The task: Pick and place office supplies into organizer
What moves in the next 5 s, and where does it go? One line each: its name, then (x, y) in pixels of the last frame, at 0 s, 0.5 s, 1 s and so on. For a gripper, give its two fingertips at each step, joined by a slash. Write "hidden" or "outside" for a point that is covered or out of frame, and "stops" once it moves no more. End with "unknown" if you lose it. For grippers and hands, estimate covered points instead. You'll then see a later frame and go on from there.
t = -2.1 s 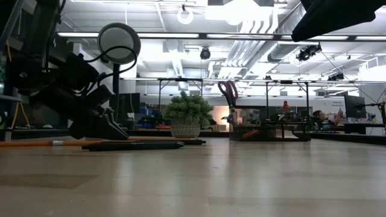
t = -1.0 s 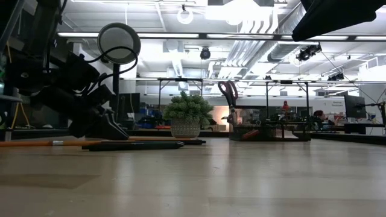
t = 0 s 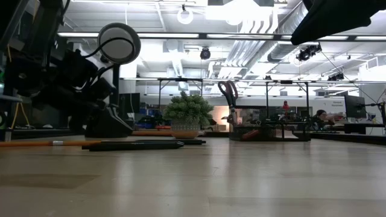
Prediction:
orange pencil: (162, 134) (180, 94) (197, 48) (206, 28) (200, 18) (195, 10) (195, 10) (195, 10) (195, 10) (203, 18) (219, 34)
robot's left gripper: (132, 134)/(132, 134) (143, 104)/(143, 104) (160, 69)/(160, 69) (173, 49)/(173, 49) (167, 37)/(167, 37) stops
robot's right gripper: (293, 42)/(293, 42) (289, 61)/(289, 61) (283, 87)/(283, 87) (246, 77)/(246, 77) (241, 55)/(240, 49) outside outside outside outside outside outside

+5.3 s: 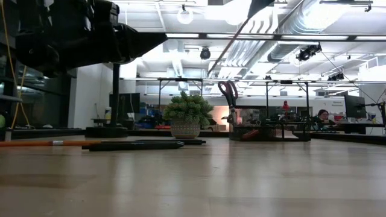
orange pencil: (230, 44) (249, 63) (252, 86) (250, 88) (245, 64) (245, 71) (245, 77) (245, 81) (245, 82) (253, 90) (263, 102)
robot's left gripper: (168, 38)/(167, 38) (168, 38)/(167, 38) (168, 39)/(167, 39) (168, 39)/(167, 39) (168, 41)/(168, 41) (168, 41)/(168, 41) (168, 41)/(168, 41) (168, 42)/(168, 42) (169, 43)/(168, 43) stops
robot's right gripper: (248, 19)/(248, 19) (264, 33)/(264, 33) (259, 64)/(259, 64) (259, 67)/(259, 67) (258, 45)/(258, 45) (258, 45)/(258, 46) (256, 52)/(257, 52) (256, 58)/(256, 58) (256, 58)/(256, 58) (257, 62)/(257, 62) (280, 84)/(280, 84)

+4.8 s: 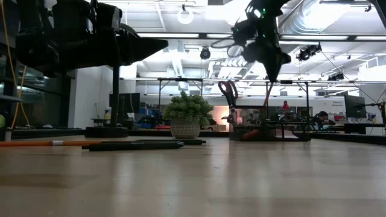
robot's left gripper: (169, 44)/(168, 44) (169, 46)/(169, 46) (169, 46)/(169, 46) (169, 46)/(169, 46) (169, 46)/(169, 46) (170, 53)/(169, 53) stops
robot's right gripper: (275, 81)/(276, 81) (274, 80)/(275, 80) (270, 77)/(272, 78) (266, 77)/(268, 78) (250, 72)/(251, 74) (239, 83)/(235, 85) (222, 107)/(219, 108) (227, 92)/(223, 94) (219, 113)/(216, 114) (216, 129)/(213, 129) (202, 137)/(199, 137)

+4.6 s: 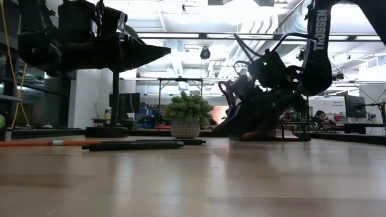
black pen: (171, 142) (171, 142) (169, 142) (168, 142) (173, 136) (192, 115) (230, 89) (250, 80) (255, 82) (259, 85) (258, 87)
robot's right gripper: (214, 133)/(211, 133) (200, 139)/(197, 139) (195, 148)/(194, 148) (197, 149)/(195, 149) (199, 134)/(198, 134) (211, 109)/(210, 109) (250, 75)/(250, 75) (272, 73)/(271, 72) (274, 64)/(273, 63) (273, 68)/(272, 67) (273, 76)/(272, 75)

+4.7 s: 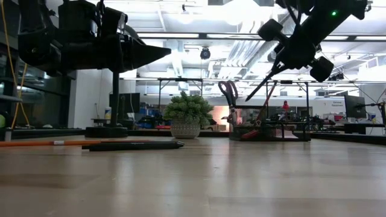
black pen: (261, 86) (257, 87) (253, 89) (250, 95) (252, 115) stops
robot's right gripper: (273, 72)/(272, 71) (270, 74)/(269, 73) (262, 74)/(260, 74) (258, 82)/(254, 81) (260, 78)/(253, 75) (239, 69)/(233, 62) (224, 54)/(216, 54) (228, 71)/(223, 72) (203, 98)/(199, 97) (202, 102)/(198, 101) (192, 122)/(189, 121)

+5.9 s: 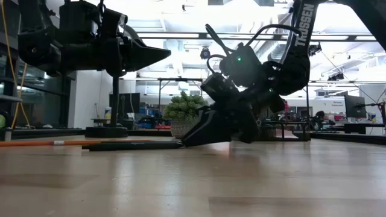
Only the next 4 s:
black pen: (141, 144) (141, 144) (140, 144) (136, 144) (128, 144) (122, 144) stops
robot's right gripper: (184, 142)/(181, 141) (184, 145)/(180, 143) (179, 144)/(176, 142) (178, 143)/(175, 141) (178, 145)/(177, 145) (179, 147)/(179, 146) (179, 145)/(177, 144) (171, 137)/(168, 137) (153, 163)/(150, 161)

